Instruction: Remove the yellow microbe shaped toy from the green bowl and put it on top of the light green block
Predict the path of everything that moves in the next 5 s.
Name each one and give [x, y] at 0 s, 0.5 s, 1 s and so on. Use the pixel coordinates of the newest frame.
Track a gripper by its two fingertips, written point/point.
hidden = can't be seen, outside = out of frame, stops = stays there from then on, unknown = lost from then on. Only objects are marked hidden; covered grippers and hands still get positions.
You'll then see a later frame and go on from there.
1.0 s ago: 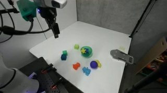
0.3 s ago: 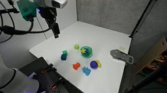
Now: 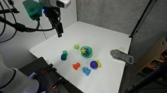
yellow microbe toy: [83, 51] [83, 51] [83, 51] [83, 51] [83, 51] [83, 51] [83, 51] [83, 51] [85, 50] [86, 46] [84, 40]
gripper: [60, 37]/[55, 30] [70, 35]/[65, 28] [77, 34]/[72, 29] [80, 37]/[75, 32] [82, 42]/[78, 38] [83, 47]/[79, 43] [84, 50]/[81, 47] [85, 52]/[82, 49] [85, 52]/[83, 50] [87, 45]/[86, 44] [84, 39]/[83, 39]

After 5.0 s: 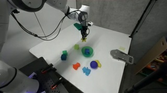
yellow microbe toy: [84, 40] [77, 38] [75, 41] [75, 43] [77, 45] [83, 48] stops
gripper: [84, 39]/[83, 39] [77, 37]/[76, 37] [75, 41]/[74, 40] [74, 43]/[74, 42] [77, 43]/[76, 42] [78, 42]/[76, 39] [79, 38]/[76, 35] [81, 32]/[76, 29] [78, 28]/[73, 25] [75, 23]/[69, 20] [71, 18]/[64, 14]

